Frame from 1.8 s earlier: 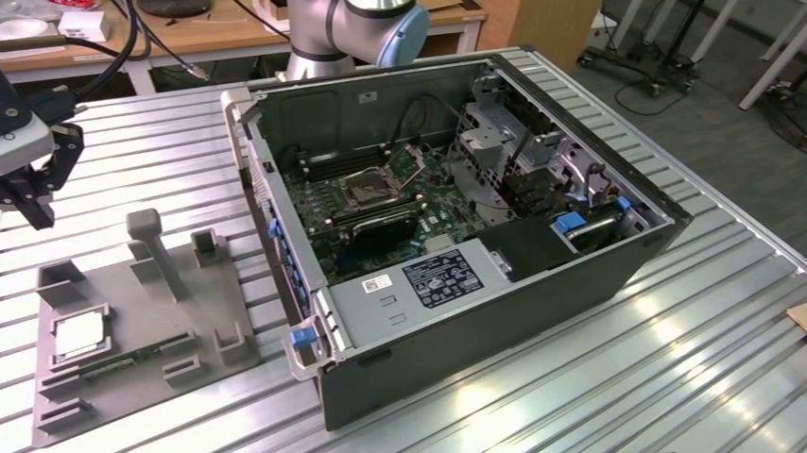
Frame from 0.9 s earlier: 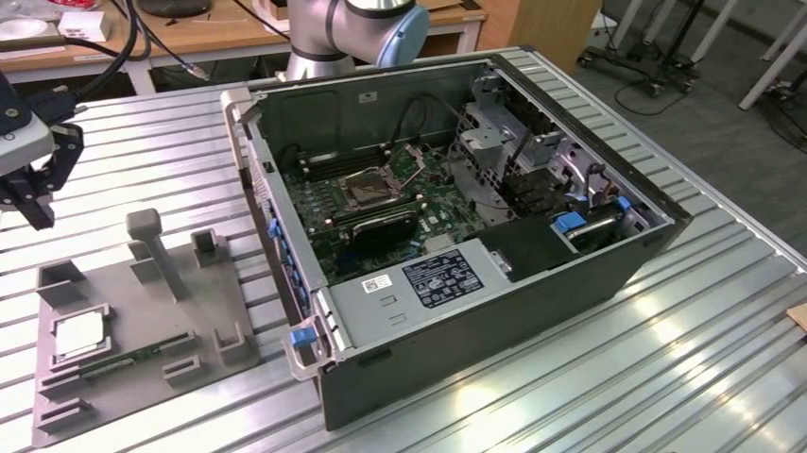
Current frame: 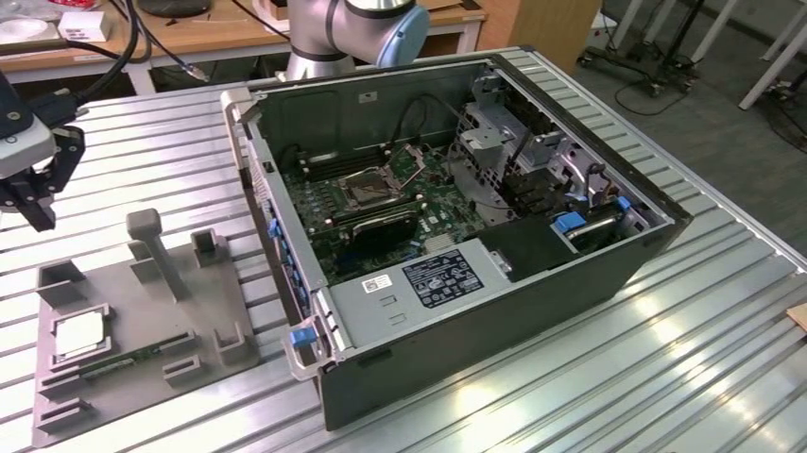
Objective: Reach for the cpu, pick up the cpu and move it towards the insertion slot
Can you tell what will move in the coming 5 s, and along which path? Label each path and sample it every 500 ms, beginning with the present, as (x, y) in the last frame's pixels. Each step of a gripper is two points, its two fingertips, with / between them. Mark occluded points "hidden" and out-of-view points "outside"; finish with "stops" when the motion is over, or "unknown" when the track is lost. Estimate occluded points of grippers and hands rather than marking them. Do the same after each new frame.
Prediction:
black two-finger gripper: (45, 228)/(49, 220) (46, 229)/(50, 222) (47, 231)/(50, 223) (47, 231)/(50, 224) (44, 234)/(48, 226) (42, 237)/(45, 230) (39, 240)/(43, 233) (37, 242)/(41, 235) stops

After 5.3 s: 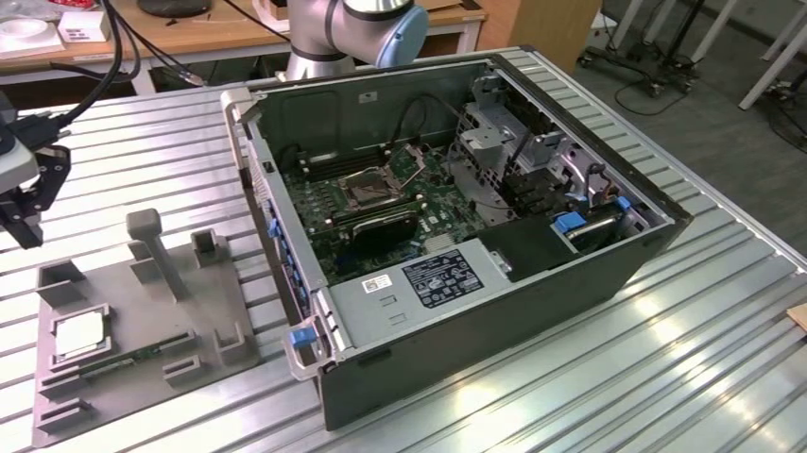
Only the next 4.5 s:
black two-finger gripper: (33, 245)/(37, 238) (31, 247)/(35, 240) (29, 250)/(33, 242) (28, 252)/(32, 245) (28, 255)/(32, 247) (28, 257)/(32, 249) (28, 259)/(32, 251) stops

